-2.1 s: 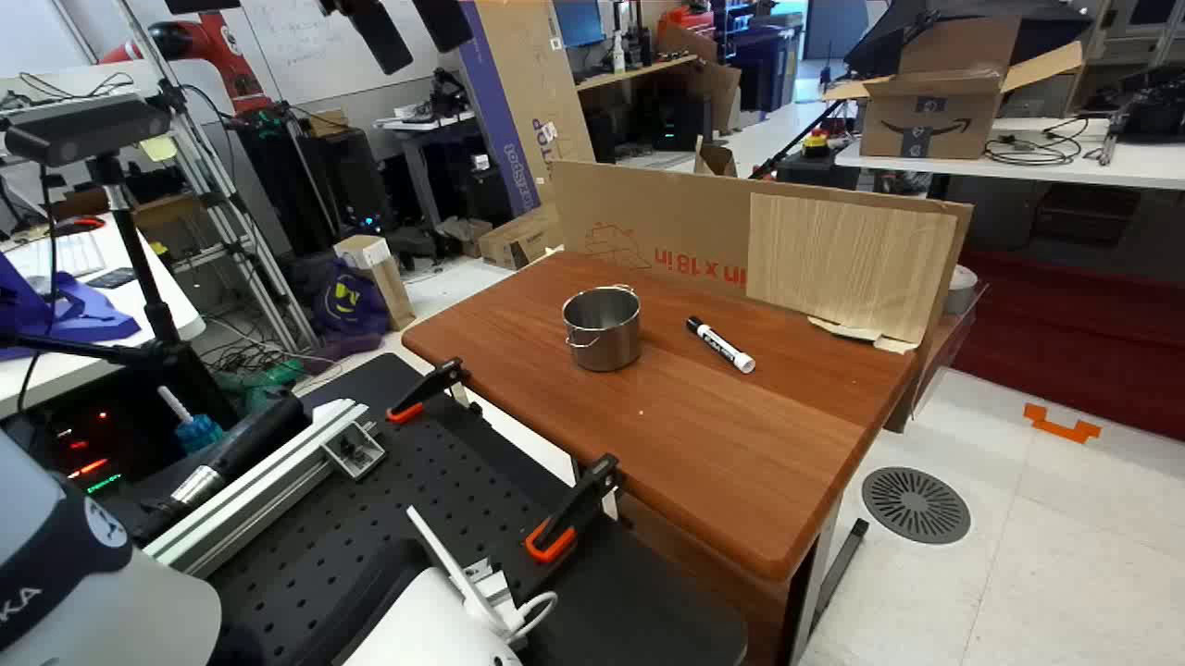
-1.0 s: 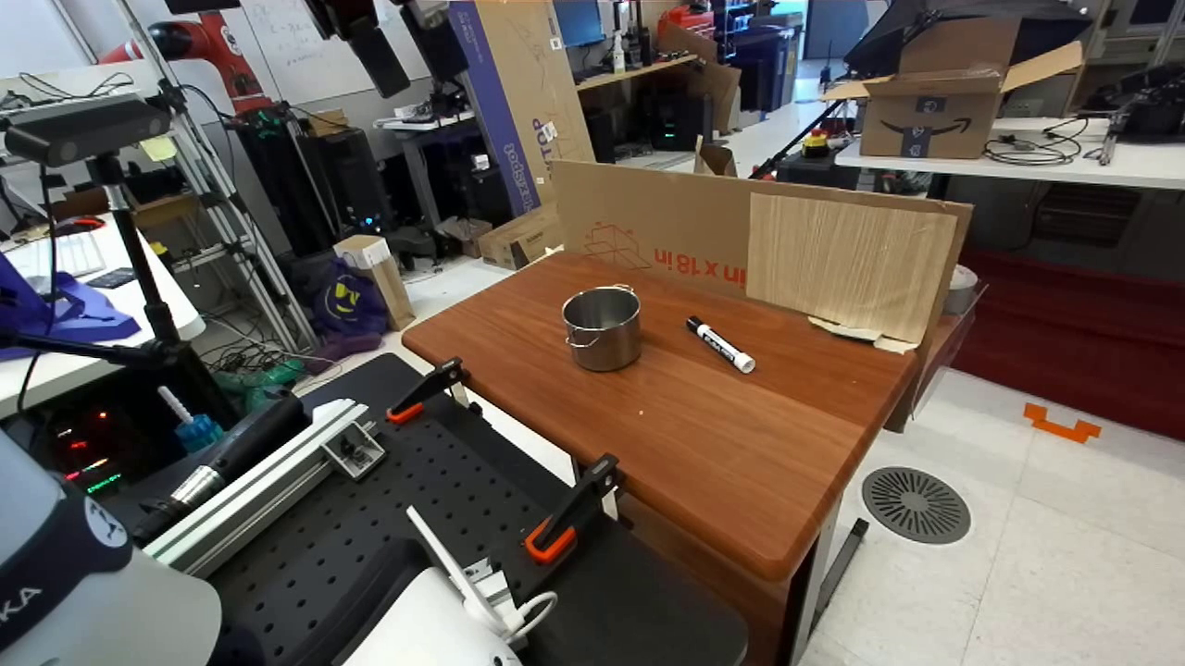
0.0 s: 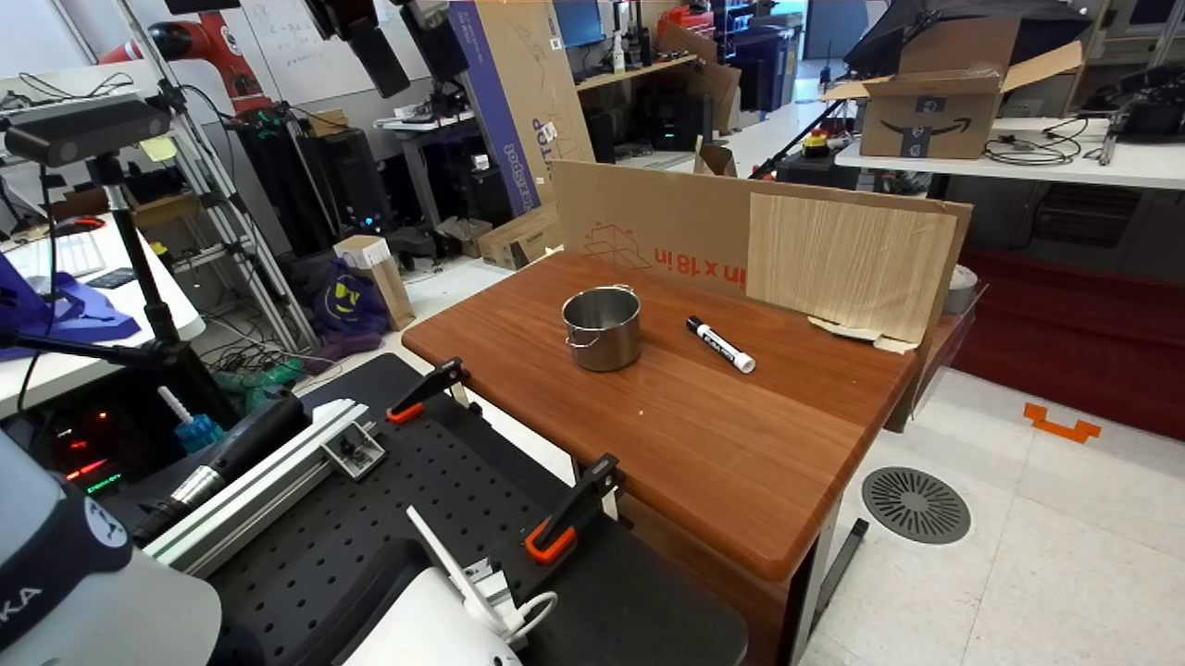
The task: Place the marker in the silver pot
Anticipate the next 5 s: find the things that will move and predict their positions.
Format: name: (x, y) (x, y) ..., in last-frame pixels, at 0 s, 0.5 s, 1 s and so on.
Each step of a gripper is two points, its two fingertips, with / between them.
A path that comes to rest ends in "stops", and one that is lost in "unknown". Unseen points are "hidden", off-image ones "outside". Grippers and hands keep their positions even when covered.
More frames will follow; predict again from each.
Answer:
gripper: (454, 74)/(401, 92) (454, 74)/(401, 92) (475, 28)/(419, 47) (586, 23)/(504, 45) (717, 59)/(611, 90) (779, 126)/(675, 156) (781, 193)/(692, 222) (791, 238)/(716, 271) (764, 277)/(709, 313) (747, 289)/(701, 325) (727, 310)/(681, 344)

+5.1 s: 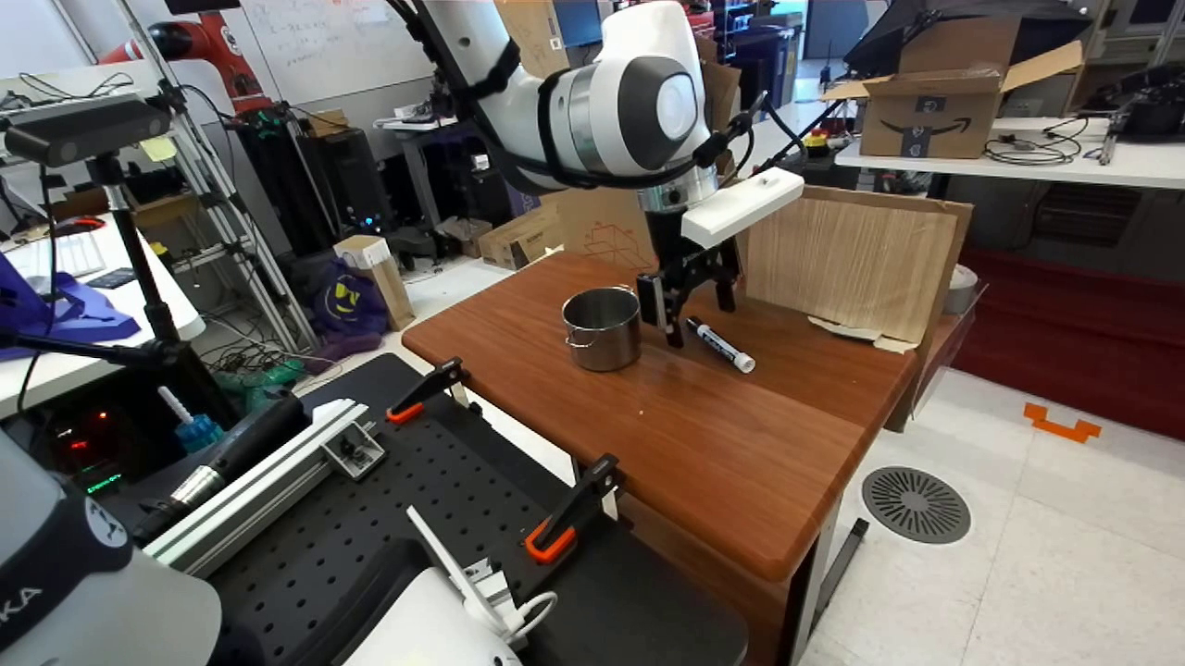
black and white marker: (720, 344) (735, 337) (750, 330) (751, 333) (750, 331) (724, 316) (704, 279) (667, 265) (644, 266) (623, 271) (603, 275)
gripper: (726, 311)/(680, 344) (740, 311)/(704, 336) (749, 321)/(710, 347) (748, 327)/(724, 342) (743, 327)/(733, 333) (718, 311)/(708, 317) (694, 273)/(685, 281) (658, 257)/(650, 265) (629, 257)/(621, 265) (605, 260)/(597, 268) (582, 268)/(575, 276)

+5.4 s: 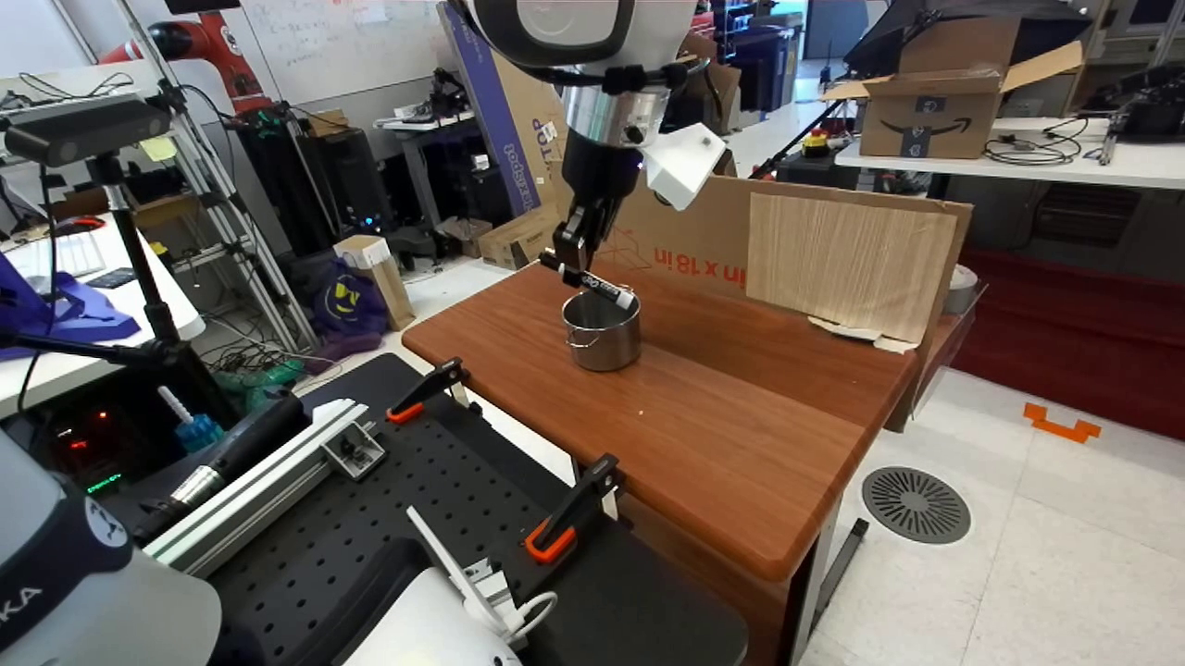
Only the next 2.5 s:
black and white marker: (587, 279) (588, 283) (589, 287) (589, 301) (589, 313) (589, 316)
gripper: (578, 277)/(572, 284) (576, 283)/(571, 290) (579, 285)/(575, 293) (586, 293)/(582, 300) (595, 293)/(587, 308) (608, 275)/(590, 307)

